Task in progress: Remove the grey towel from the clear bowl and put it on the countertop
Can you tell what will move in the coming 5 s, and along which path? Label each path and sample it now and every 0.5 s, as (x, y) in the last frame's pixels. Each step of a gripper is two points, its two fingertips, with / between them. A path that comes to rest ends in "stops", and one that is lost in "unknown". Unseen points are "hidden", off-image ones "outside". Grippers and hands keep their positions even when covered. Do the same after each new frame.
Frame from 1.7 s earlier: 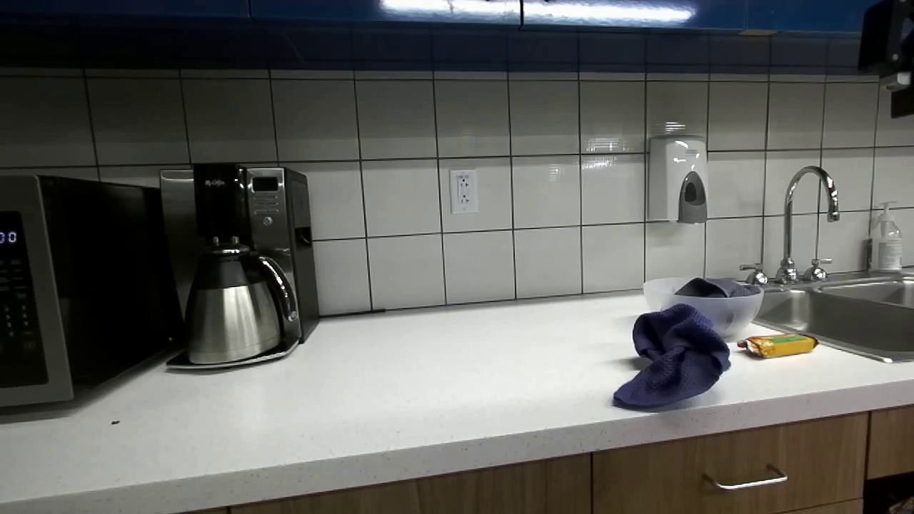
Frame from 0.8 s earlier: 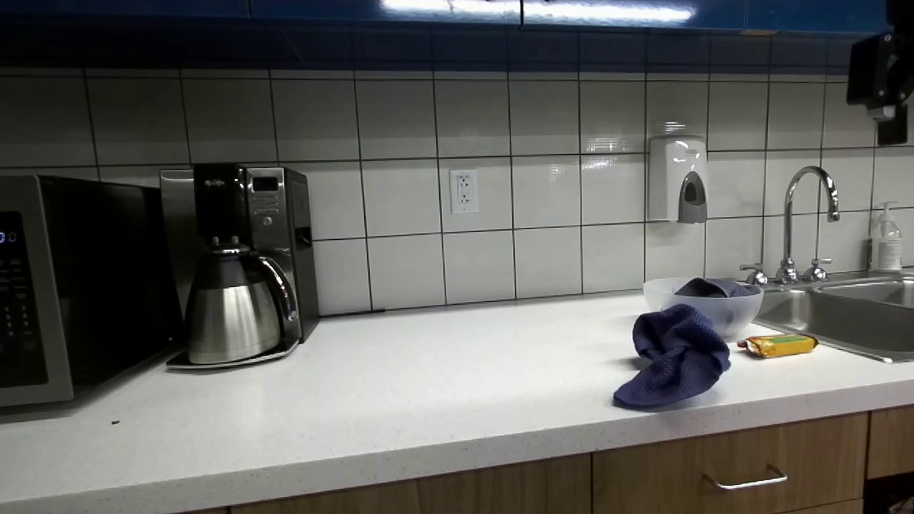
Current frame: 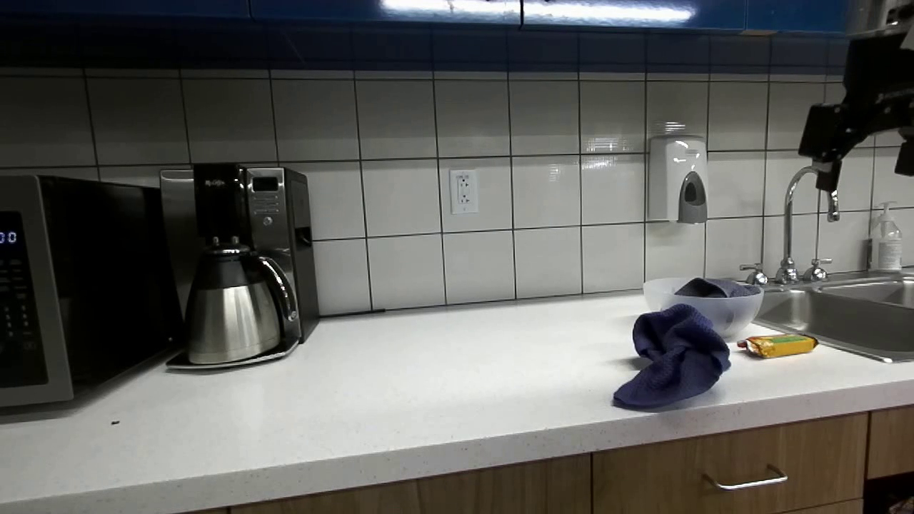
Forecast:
gripper: (900, 172)/(830, 188) (876, 203)/(813, 214) (820, 222)/(769, 229) (795, 241)/(750, 247) (769, 261)/(728, 267) (732, 276)/(695, 281) (733, 292)/(698, 299) (728, 303)/(694, 310) (719, 310)/(703, 314) (718, 312)/(714, 312) (716, 295)/(712, 296)

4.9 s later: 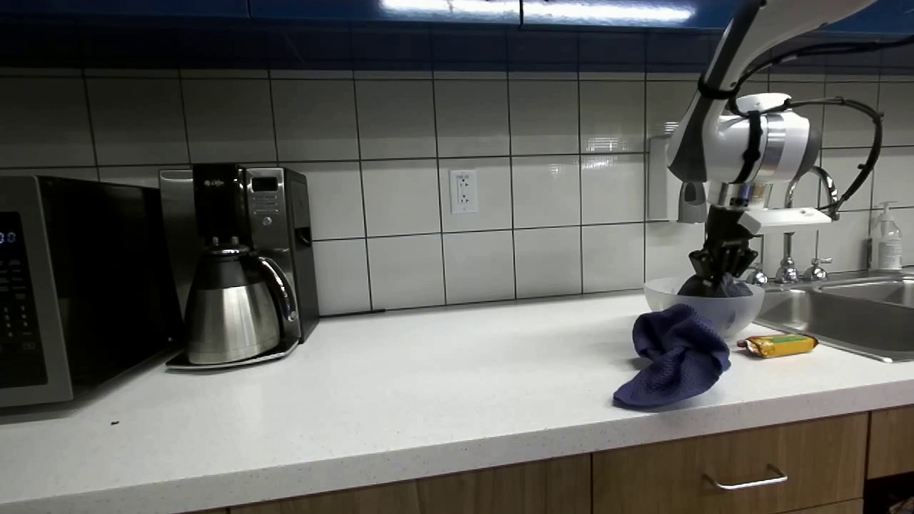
grey towel: (715, 300) (718, 280) (721, 258) (685, 255) (649, 251) (612, 249) (567, 278) (528, 307) (521, 324) (526, 338) (530, 350)
gripper: (716, 298)/(712, 299) (721, 273)/(716, 274) (725, 243)/(721, 244) (706, 217)/(701, 218) (661, 216)/(657, 217) (614, 230)/(611, 231) (568, 261)/(565, 262) (530, 287)/(527, 288) (524, 303)/(521, 304) (534, 309)/(524, 314) (543, 291)/(519, 301)

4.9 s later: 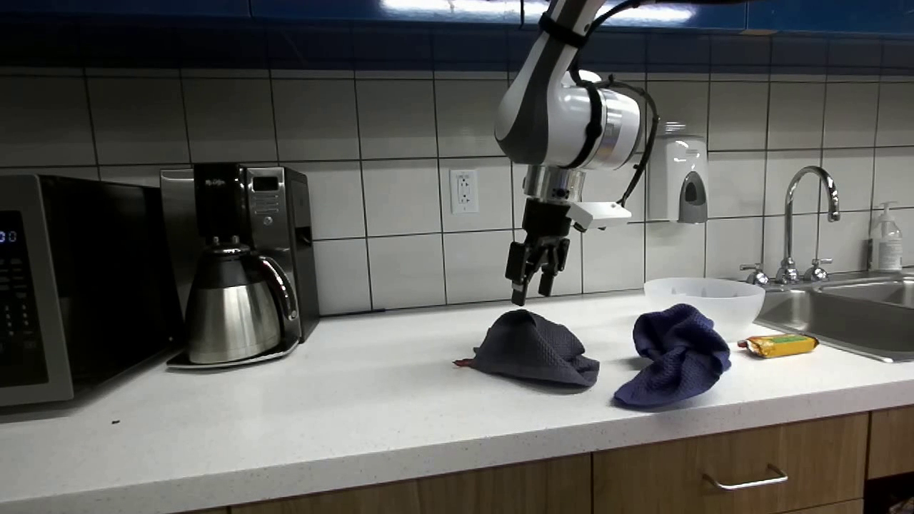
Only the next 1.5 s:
gripper: (541, 294)/(520, 304) (551, 257)/(521, 265) (606, 220)/(571, 226) (693, 210)/(651, 214)

